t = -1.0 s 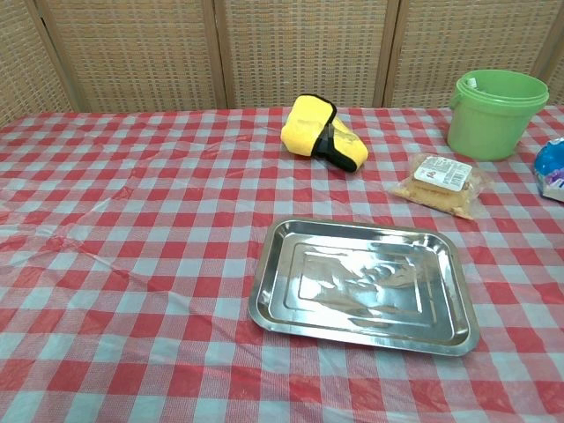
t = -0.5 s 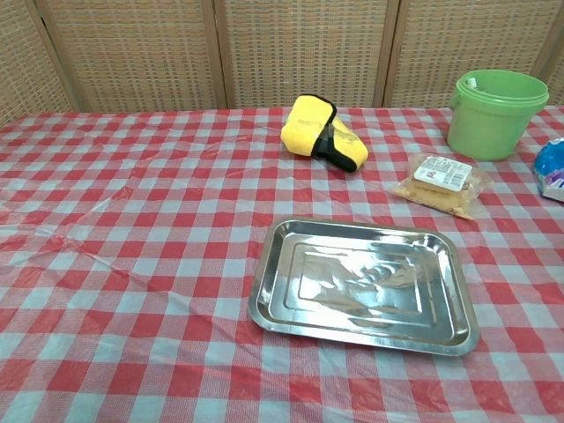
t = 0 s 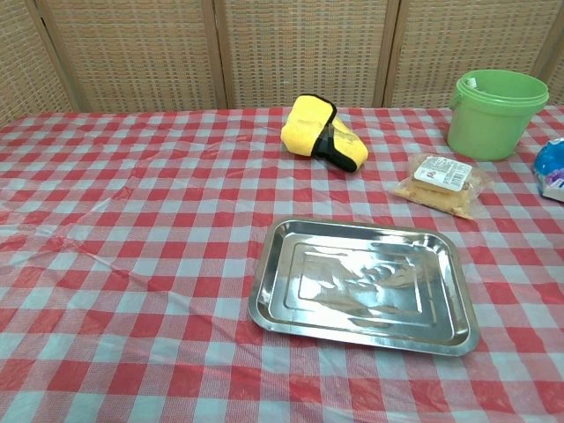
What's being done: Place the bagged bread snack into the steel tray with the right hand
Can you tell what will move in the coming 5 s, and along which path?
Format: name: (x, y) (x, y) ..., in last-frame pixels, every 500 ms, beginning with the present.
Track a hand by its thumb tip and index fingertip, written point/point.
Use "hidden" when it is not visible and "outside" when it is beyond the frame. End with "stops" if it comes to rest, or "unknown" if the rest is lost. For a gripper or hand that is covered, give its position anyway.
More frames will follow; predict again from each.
bagged bread snack: (441, 185) (441, 185) (441, 185) (441, 185) (441, 185) (443, 185) (440, 179) (408, 154) (347, 160) (367, 256) (374, 260)
right robot hand: outside (544, 166)/(499, 54) (460, 173)/(423, 89) (447, 194)/(412, 124) (451, 206)/(419, 142) (452, 209)/(426, 156) (445, 202)/(425, 160) (415, 182)/(390, 132) (360, 190)/(324, 132) (364, 237)/(326, 178) (401, 239)/(340, 160)

